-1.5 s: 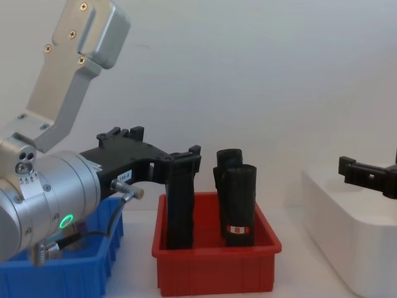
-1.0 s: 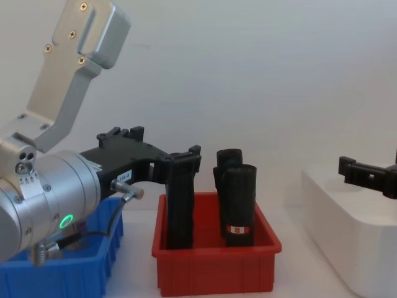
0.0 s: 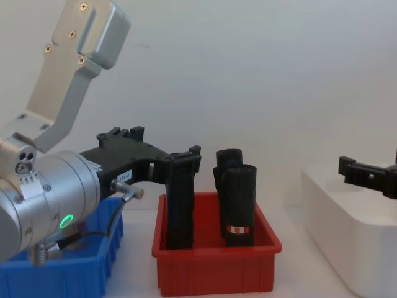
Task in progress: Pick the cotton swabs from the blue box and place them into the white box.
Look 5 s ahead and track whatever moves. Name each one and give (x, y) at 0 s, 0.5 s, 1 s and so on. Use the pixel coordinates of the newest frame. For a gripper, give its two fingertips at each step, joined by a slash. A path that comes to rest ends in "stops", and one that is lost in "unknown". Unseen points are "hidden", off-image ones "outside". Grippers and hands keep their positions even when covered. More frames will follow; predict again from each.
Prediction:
clear swab jar with light blue lid: (45, 251) (45, 251) (45, 251) (45, 251) (45, 251) (45, 251) (45, 251) (45, 251) (45, 251) (45, 248) (58, 229)
left gripper: (138, 132)/(195, 152) (129, 130)/(185, 148) (120, 128)/(175, 145) (89, 147)/(142, 161) (55, 173)/(107, 184) (32, 198)/(82, 207) (20, 215)/(69, 222) (17, 221)/(63, 226) (20, 226)/(63, 229) (32, 224)/(60, 227) (44, 203)/(71, 205)

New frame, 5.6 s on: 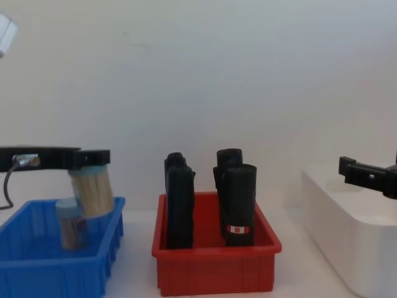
clear swab jar with light blue lid: (91, 186) (136, 161) (183, 148) (206, 140) (211, 139) (215, 138) stops
left gripper: (77, 155)/(104, 157) (122, 128)/(148, 130) (169, 110)/(197, 112) (192, 102)/(220, 104) (197, 100)/(225, 103) (200, 99)/(229, 102) stops
right gripper: (345, 165)/(396, 155) (345, 165)/(396, 155) (345, 165)/(396, 155) (344, 165)/(396, 155) (320, 172)/(372, 158) (280, 173)/(329, 155) (238, 160)/(285, 141) (218, 155)/(265, 136) (208, 158)/(254, 138) (204, 159)/(247, 141) (207, 157)/(241, 142)

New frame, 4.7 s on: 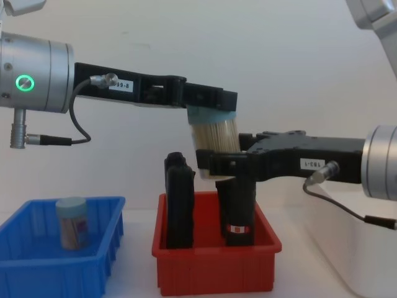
clear swab jar with light blue lid: (215, 138) (217, 138) (239, 133) (261, 129) (310, 125) (364, 133) hidden hidden hidden hidden hidden
left gripper: (200, 99)/(230, 101) (200, 99)/(230, 101) (197, 101)/(232, 101) (194, 102)/(234, 101) stops
right gripper: (203, 159)/(244, 142) (209, 155)/(239, 142) (231, 151)/(261, 138) (253, 147)/(284, 135) (300, 142)/(332, 131) (351, 149)/(381, 139) (367, 160)/(396, 151) (362, 170)/(396, 161) (357, 179)/(396, 171) (359, 176)/(396, 168) (360, 174)/(396, 165)

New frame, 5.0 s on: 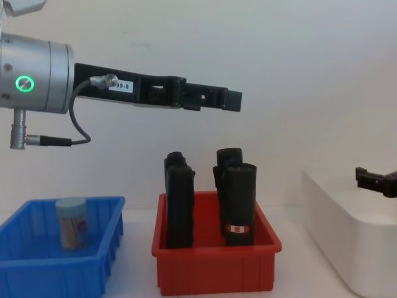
left gripper: (193, 103)/(234, 101) (182, 114)/(226, 120) (170, 126)/(218, 139) (157, 131)/(209, 150) (144, 132)/(200, 152) (138, 132)/(196, 152) stops
right gripper: (360, 174)/(396, 165) (356, 172)/(396, 163) (352, 171)/(396, 161) (347, 168)/(396, 157) (345, 165)/(396, 155) (345, 165)/(396, 155) (343, 164)/(396, 153) (326, 164)/(380, 151) (302, 164)/(351, 149) (276, 167)/(320, 151) (247, 172)/(290, 156)

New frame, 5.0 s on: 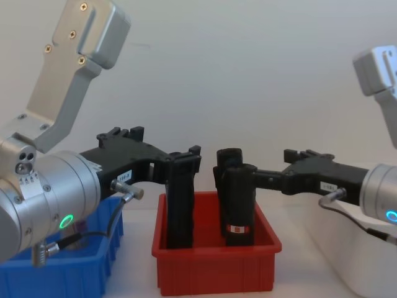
black bag roll with red label: (239, 216) (239, 216) (239, 216) (239, 216) (238, 216) (236, 199) (248, 161) (286, 123) (334, 123) (366, 160) hidden
right gripper: (247, 172)/(290, 156) (240, 182)/(280, 165) (232, 190)/(270, 172) (225, 192)/(261, 175) (223, 192)/(251, 177) (222, 176)/(248, 162) (237, 135)/(264, 123) (277, 97)/(305, 85) (323, 96)/(355, 85) (354, 94)/(392, 83) (355, 93)/(396, 81)

